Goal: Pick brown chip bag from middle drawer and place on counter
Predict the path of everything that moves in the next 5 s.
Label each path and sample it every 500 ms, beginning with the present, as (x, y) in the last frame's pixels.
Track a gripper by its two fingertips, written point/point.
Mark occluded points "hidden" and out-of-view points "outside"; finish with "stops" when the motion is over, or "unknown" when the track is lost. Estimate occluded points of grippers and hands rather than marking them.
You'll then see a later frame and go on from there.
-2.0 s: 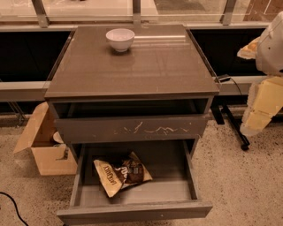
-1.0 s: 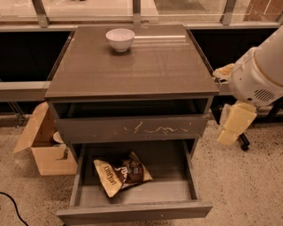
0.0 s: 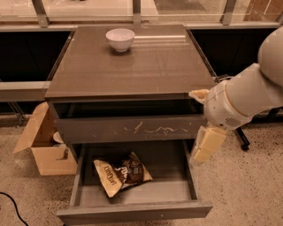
robot gripper: (189, 94)/(193, 164) (176, 111)/(182, 178) (162, 126)/(169, 188) (155, 133)/(161, 193) (155, 137)/(159, 195) (154, 144)/(156, 198) (152, 150)/(152, 199) (150, 152)/(149, 199) (145, 152)/(143, 196) (139, 151)/(135, 191) (133, 154)/(129, 186)

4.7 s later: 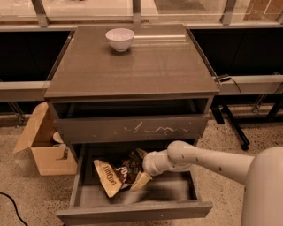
brown chip bag: (122, 174) (120, 175) (118, 176) (122, 175) (126, 173) (130, 170) (133, 163) (136, 151) (138, 140) (141, 128) (149, 102)
robot gripper: (137, 150)/(132, 189) (132, 156)/(127, 184) (126, 162)/(122, 178) (132, 162)/(129, 176) (137, 163)/(136, 174) (142, 161)/(141, 170) (145, 154)/(145, 163) (151, 140)/(150, 150) (154, 128)/(152, 139) (157, 116)/(155, 127) (165, 89)/(162, 101)

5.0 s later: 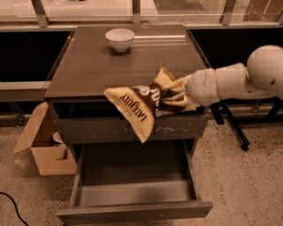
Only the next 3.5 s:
brown chip bag: (149, 102) (158, 76) (161, 61) (162, 52) (165, 43) (168, 35) (170, 42) (172, 50)
robot gripper: (165, 89)/(162, 101) (174, 63)/(171, 76) (177, 49)/(174, 62) (176, 41)/(173, 53) (178, 32)/(174, 44) (180, 25)/(177, 36) (182, 21)/(177, 39) (186, 11)/(177, 47)

